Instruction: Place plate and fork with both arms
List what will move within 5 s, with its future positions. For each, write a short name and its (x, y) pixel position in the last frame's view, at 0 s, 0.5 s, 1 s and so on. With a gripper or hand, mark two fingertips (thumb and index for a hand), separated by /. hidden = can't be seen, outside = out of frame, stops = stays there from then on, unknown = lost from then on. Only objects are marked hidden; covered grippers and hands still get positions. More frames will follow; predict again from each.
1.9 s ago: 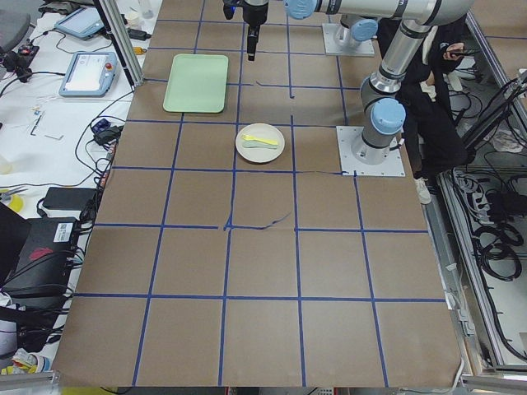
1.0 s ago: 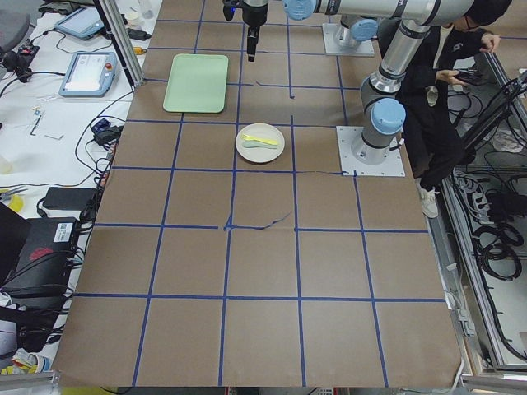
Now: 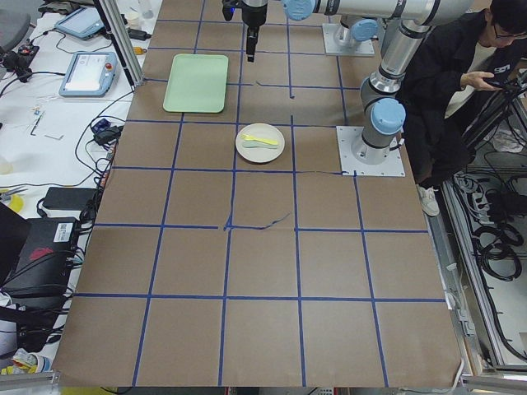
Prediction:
round cream plate: (260, 143) (260, 143) (260, 143) (261, 143) (262, 144) (252, 130) (234, 107) (212, 89) (194, 81) stops
yellow plastic fork: (259, 140) (259, 140) (259, 140) (260, 141) (262, 142) (252, 128) (234, 106) (223, 92) hidden hidden (193, 80)
pale green spoon: (259, 146) (259, 146) (259, 146) (260, 146) (262, 147) hidden hidden hidden hidden hidden (195, 85)
human hand (person's right, holding phone) on the left: (493, 75)/(501, 89) (502, 76)/(509, 90) (510, 76)/(517, 91) (515, 79)/(521, 94) (516, 84)/(522, 99) (517, 84)/(523, 99) (519, 80)/(524, 95) (518, 78)/(523, 92) (515, 77)/(521, 92) (518, 76)/(523, 90) (520, 75)/(525, 90)
robot's left gripper: (251, 62)/(253, 45) (251, 67)/(253, 50) (248, 121)/(250, 104) (257, 163)/(259, 148) (260, 169)/(262, 159) (258, 160)/(258, 159) (236, 122)/(236, 121) (207, 98)/(207, 97) (196, 98)/(195, 97) (193, 98)/(193, 91) (198, 87)/(200, 71)

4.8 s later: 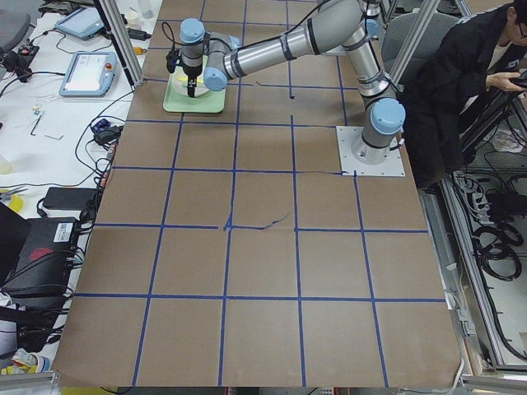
human hand (person's right, holding phone) on the left: (520, 75)/(525, 89) (520, 76)/(525, 91) (512, 78)/(518, 93) (511, 99)/(517, 113) (519, 136)/(522, 149) (525, 171)/(525, 184) (525, 171)/(525, 184) (522, 163)/(521, 177) (482, 107)/(477, 121) (460, 59)/(464, 71) (451, 31)/(462, 40)
robot's left gripper: (193, 96)/(194, 82) (213, 62)/(215, 46) (242, 48)/(244, 32) (248, 50)/(249, 34) stops
robot's right gripper: outside outside outside outside (229, 17)/(231, 5) (203, 58)/(206, 46) (198, 79)/(201, 68) (201, 82)/(203, 73) (203, 83)/(204, 76) (203, 85)/(204, 78) (202, 79)/(202, 78)

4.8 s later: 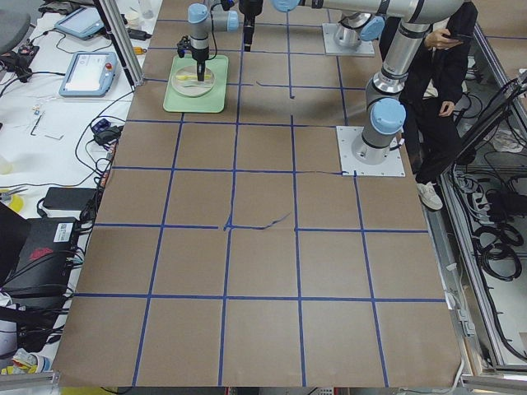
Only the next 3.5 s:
yellow plastic fork: (192, 78) (189, 69) (187, 60) (193, 59) (196, 61) stops
human hand (person's right, holding phone) on the left: (450, 32)/(462, 41) (452, 30)/(462, 37) (454, 27)/(463, 34) (453, 28)/(464, 34) (450, 25)/(462, 31) stops
robot's right gripper: (203, 82)/(203, 80) (200, 72)/(200, 71) (199, 57)/(199, 56) (207, 61)/(207, 59) (212, 66)/(213, 57) (210, 51)/(211, 39) (228, 3)/outside outside

